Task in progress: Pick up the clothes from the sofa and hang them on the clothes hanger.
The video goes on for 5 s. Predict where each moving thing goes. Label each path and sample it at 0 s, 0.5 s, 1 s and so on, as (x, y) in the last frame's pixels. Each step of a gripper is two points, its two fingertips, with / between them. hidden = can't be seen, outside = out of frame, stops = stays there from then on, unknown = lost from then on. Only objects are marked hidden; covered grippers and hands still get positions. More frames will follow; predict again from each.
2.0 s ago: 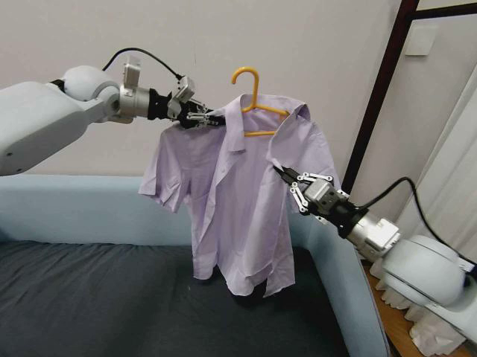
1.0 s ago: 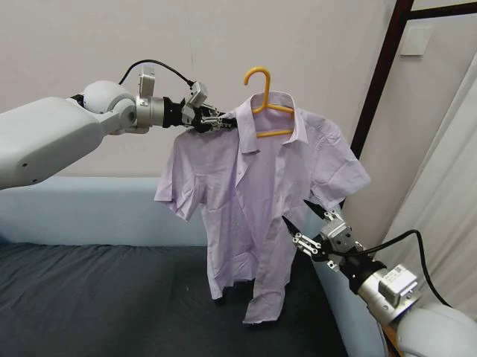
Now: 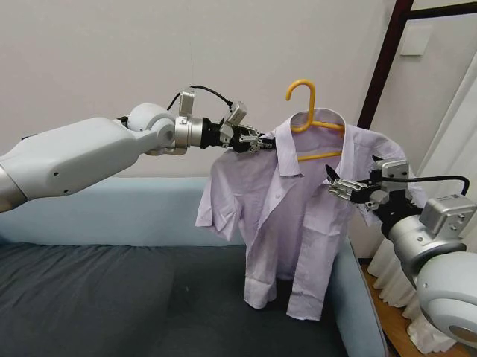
lavender short-sleeved shirt: (297, 201) (296, 213) (293, 216) (290, 216) (294, 220) (296, 219) (287, 213) (289, 218) (292, 229) (293, 235) (291, 236)
orange plastic hanger: (309, 132) (312, 143) (311, 147) (314, 152) (315, 156) (308, 152) (291, 145) (288, 154) (290, 168) (292, 175) (292, 176)
robot's left gripper: (280, 145)/(281, 146) (283, 151)/(283, 153) (280, 155)/(280, 157) (283, 159)/(284, 160) (287, 167)/(287, 169) (280, 165)/(281, 167) (262, 151)/(263, 152) (259, 165)/(259, 167) (261, 176)/(261, 178) (261, 178)/(261, 180) (262, 182)/(261, 184)
robot's right gripper: (373, 160)/(330, 167) (359, 169)/(334, 174) (345, 176)/(341, 177) (336, 167)/(336, 167) (325, 174)/(325, 174) (322, 176)/(311, 181) (341, 168)/(308, 182) (349, 140)/(323, 166) (353, 170)/(337, 198) (341, 185)/(336, 196) (336, 195)/(335, 197)

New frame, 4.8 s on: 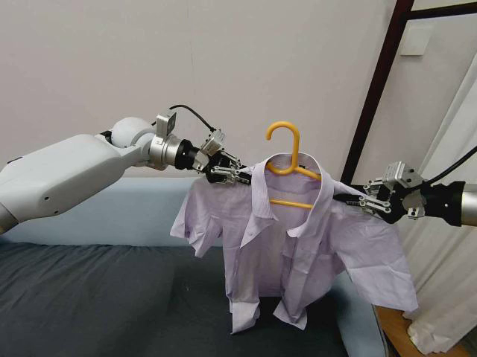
lavender short-sleeved shirt: (292, 237) (291, 236) (308, 231) (314, 224) (318, 219) (318, 220) (318, 220) (317, 219) (317, 219) (327, 218) (364, 216)
orange plastic hanger: (293, 176) (291, 175) (302, 158) (304, 146) (307, 136) (311, 134) (314, 132) (313, 132) (314, 132) (334, 132) (385, 129)
robot's left gripper: (261, 180)/(261, 182) (260, 174)/(258, 184) (249, 137)/(248, 161) (248, 135)/(260, 157) (254, 146)/(279, 161) (269, 149)/(282, 156) (277, 154)/(277, 154) (281, 148)/(281, 148) (253, 179)/(257, 181) (196, 198)/(219, 202) (172, 232)/(206, 237)
robot's right gripper: (337, 193)/(336, 196) (336, 193)/(335, 196) (346, 179)/(344, 181) (350, 164)/(348, 165) (346, 161)/(344, 162) (352, 158)/(350, 159) (349, 160)/(347, 162) (351, 158)/(348, 159) (350, 161)/(347, 162) (365, 162)/(362, 162) (417, 153)/(413, 153)

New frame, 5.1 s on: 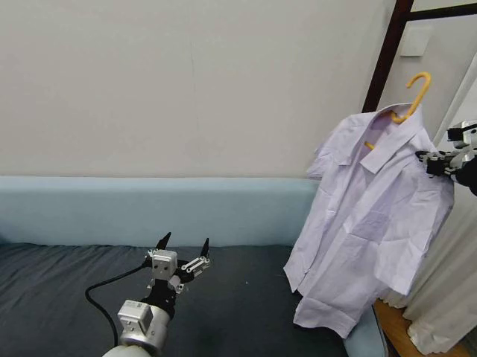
lavender short-sleeved shirt: (373, 216) (376, 227) (372, 190) (376, 162) (383, 137) (381, 135) (378, 138) (376, 139) (381, 137) (386, 134) (379, 139)
orange plastic hanger: (396, 128) (417, 149) (410, 101) (411, 71) (414, 45) (415, 41) (415, 42) (415, 44) (414, 46) stops
robot's left gripper: (170, 236)/(205, 240) (173, 241)/(208, 244) (175, 245)/(209, 247) (178, 246)/(212, 248) (176, 246)/(211, 248) (176, 244)/(211, 247) (176, 243)/(211, 246) (177, 245)/(212, 248) (176, 245)/(211, 247) (170, 255)/(205, 255) (167, 283)/(203, 283)
robot's right gripper: (430, 152)/(426, 153) (438, 166)/(434, 166) (423, 123)/(420, 124) (430, 79)/(427, 80) (427, 58)/(424, 59) (425, 67)/(422, 68) (430, 62)/(424, 64) (429, 40)/(399, 51) (405, 58)/(366, 63) (395, 176)/(359, 181) (395, 271)/(353, 274)

